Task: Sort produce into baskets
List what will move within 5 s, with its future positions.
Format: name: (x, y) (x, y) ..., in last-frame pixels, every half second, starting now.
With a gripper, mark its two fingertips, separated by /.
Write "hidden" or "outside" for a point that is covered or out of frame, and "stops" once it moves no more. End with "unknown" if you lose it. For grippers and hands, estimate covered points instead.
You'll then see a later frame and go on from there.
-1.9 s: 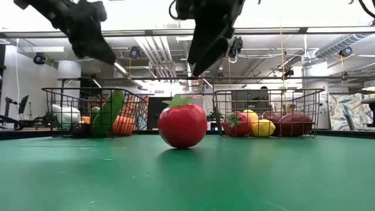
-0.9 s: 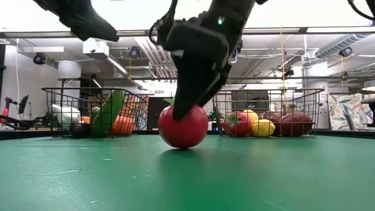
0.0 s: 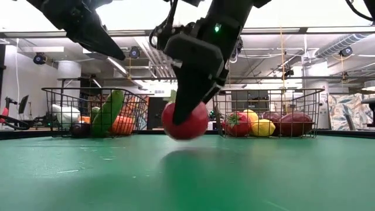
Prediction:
red tomato with green stem: (185, 118) (207, 56) (211, 50) (214, 43) (223, 46) (250, 79) (266, 102) (271, 111) stops
robot's left gripper: (124, 58)/(122, 55) (117, 64)/(115, 60) (122, 64)/(118, 60) (117, 62)/(114, 59) (114, 40)/(110, 36) (117, 41)/(113, 38) stops
robot's right gripper: (178, 120)/(187, 118) (200, 56)/(207, 63) (204, 32)/(217, 43) (206, 37)/(218, 46) (216, 46)/(228, 43) (248, 90)/(263, 86) (250, 91)/(267, 86) (244, 57)/(263, 64) (317, 45)/(339, 48) outside outside

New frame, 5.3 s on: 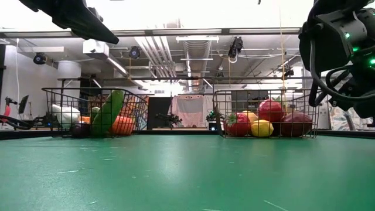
yellow lemon: hidden hidden (265, 72) (239, 72) (236, 73) (233, 72) (249, 87) (254, 95) (254, 98) hidden hidden
robot's left gripper: (117, 41)/(113, 38) (118, 40)/(114, 36) (118, 39)/(115, 35) (119, 41)/(115, 37) (120, 51)/(116, 49) (121, 54)/(117, 53) (121, 54)/(117, 52) (121, 55)/(117, 52) (119, 55)/(116, 51) (33, 66)/(28, 55) outside
robot's right gripper: outside outside (272, 82)/(285, 86) (225, 70)/(237, 77) (225, 72)/(237, 78) (215, 65)/(227, 70) (244, 92)/(255, 91) (246, 94)/(256, 93) (242, 98)/(257, 97) (233, 96)/(251, 95) (221, 89)/(237, 89)

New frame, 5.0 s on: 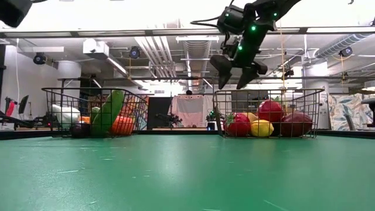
tan potato: hidden hidden hidden hidden hidden hidden hidden hidden (57, 39) (98, 59) (102, 91)
robot's left gripper: outside outside outside outside outside outside outside outside (63, 31)/(73, 25) (93, 58)/(102, 62) (97, 92)/(105, 95)
robot's right gripper: (221, 89)/(237, 89) (217, 86)/(233, 87) (216, 86)/(232, 87) (213, 85)/(229, 87) (212, 84)/(228, 86) (212, 84)/(228, 86) (212, 84)/(228, 86) (212, 84)/(228, 86) (210, 84)/(226, 87) stops

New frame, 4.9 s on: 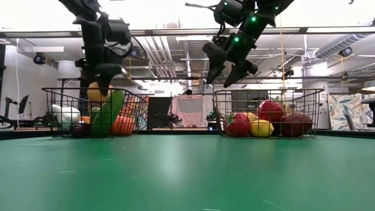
tan potato: (100, 92) (107, 89) (114, 87) (105, 96) (93, 110) hidden hidden hidden hidden hidden hidden
robot's left gripper: (97, 90)/(105, 93) (103, 89)/(111, 92) (108, 84)/(116, 87) (107, 83)/(116, 87) (108, 74)/(119, 77) (111, 47)/(110, 32) (106, 27)/(98, 6) (102, 48)/(95, 33) (91, 47)/(81, 28) (96, 61)/(87, 42) (100, 60)/(85, 42)
robot's right gripper: (208, 83)/(224, 87) (206, 81)/(220, 86) (195, 72)/(209, 79) (197, 76)/(210, 82) (199, 79)/(211, 84) (193, 68)/(201, 74) (217, 40)/(222, 50) (242, 36)/(244, 49) (261, 35)/(260, 49) (279, 33)/(275, 48) (282, 26)/(277, 41)

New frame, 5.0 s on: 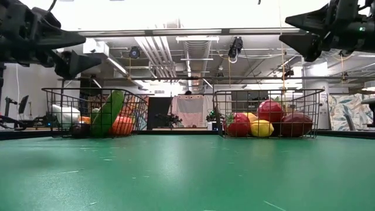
robot's left gripper: (100, 60)/(85, 42) (101, 66)/(89, 49) stops

